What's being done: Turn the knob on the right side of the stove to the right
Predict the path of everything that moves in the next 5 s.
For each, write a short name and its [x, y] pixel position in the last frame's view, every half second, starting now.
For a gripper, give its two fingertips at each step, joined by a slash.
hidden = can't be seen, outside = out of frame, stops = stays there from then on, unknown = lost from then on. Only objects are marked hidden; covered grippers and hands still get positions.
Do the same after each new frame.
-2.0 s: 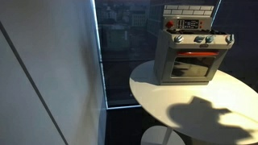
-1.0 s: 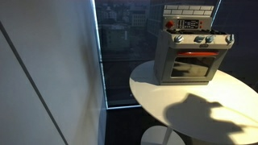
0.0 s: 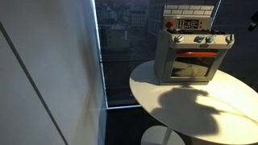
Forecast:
black robot gripper: [249, 30]/[256, 33] [243, 31]/[256, 35] [240, 31]/[256, 35] [234, 32]/[253, 36] [229, 34]/[247, 38] [227, 35]/[244, 38] [227, 35]/[240, 39] [228, 37]/[237, 39] [227, 38]/[233, 39] [228, 38]/[230, 39] [228, 38]/[230, 39]

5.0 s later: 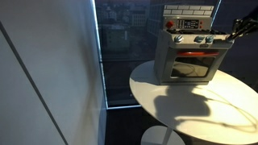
black robot gripper: [228, 38]/[230, 39] [229, 38]/[230, 39] [229, 38]/[230, 39] [229, 37]/[229, 39] [230, 37]/[229, 39] [230, 36]/[230, 39] [232, 28]/[243, 37] [239, 26]/[256, 34] outside outside outside

